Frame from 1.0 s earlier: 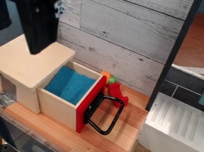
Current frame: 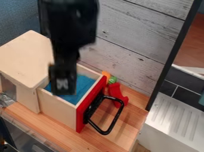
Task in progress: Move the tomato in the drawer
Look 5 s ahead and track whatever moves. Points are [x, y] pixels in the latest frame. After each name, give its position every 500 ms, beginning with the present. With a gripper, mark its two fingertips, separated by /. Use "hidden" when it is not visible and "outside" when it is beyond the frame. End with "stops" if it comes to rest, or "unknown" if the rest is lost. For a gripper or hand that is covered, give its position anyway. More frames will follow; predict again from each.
black robot gripper: [62, 94]/[71, 70] [45, 133]/[57, 119] [36, 151]/[48, 140] outside outside outside outside outside outside outside outside

